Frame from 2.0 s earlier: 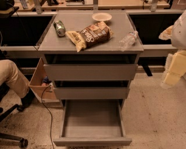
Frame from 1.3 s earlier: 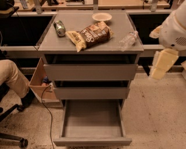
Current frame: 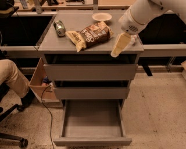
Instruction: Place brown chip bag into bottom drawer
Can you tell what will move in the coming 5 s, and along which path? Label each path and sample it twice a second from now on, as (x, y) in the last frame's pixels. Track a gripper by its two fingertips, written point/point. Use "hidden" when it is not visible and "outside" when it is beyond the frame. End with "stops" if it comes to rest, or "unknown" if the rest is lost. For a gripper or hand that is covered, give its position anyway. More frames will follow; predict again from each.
brown chip bag: (90, 36) (90, 36) (90, 36) (90, 36) (90, 36) (89, 35) (87, 34) (87, 33) (87, 35) (87, 40) (88, 48)
robot gripper: (113, 56)/(119, 21) (106, 50)/(113, 20) (100, 47)/(109, 20) (95, 44)/(106, 20) (93, 41)/(105, 20) (94, 41)/(103, 25) (95, 37)/(99, 31) (98, 30)/(100, 27) (98, 29)/(100, 26) (100, 33)/(102, 30) (105, 41)/(105, 38)

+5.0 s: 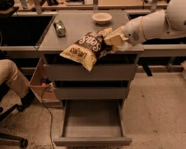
brown chip bag: (88, 48) (88, 49) (88, 56) (86, 75) (83, 93) (85, 97) (87, 101) (92, 106) (96, 111) (98, 115) (98, 116)
robot gripper: (105, 41)/(105, 38) (104, 41)/(105, 38) (105, 49)/(106, 45) (101, 68)/(102, 64) (97, 85)/(98, 82) (98, 90)/(99, 87) (99, 95)/(100, 92) (103, 100)/(104, 97) (107, 106)/(108, 104) (107, 111)/(108, 109) (107, 112)/(108, 110)

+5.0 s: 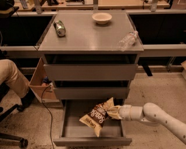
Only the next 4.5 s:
brown chip bag: (98, 116) (100, 118) (103, 119) (103, 120) (103, 120) (101, 119) (98, 119) (99, 120) stops
robot gripper: (107, 112)/(108, 110) (108, 115)/(109, 113) (109, 118)/(110, 116) (108, 119)/(109, 117) (108, 120)/(109, 118) (106, 119)/(107, 117) (103, 118)/(105, 116) (101, 124)/(110, 113) (102, 127)/(115, 112) (110, 129)/(121, 111)

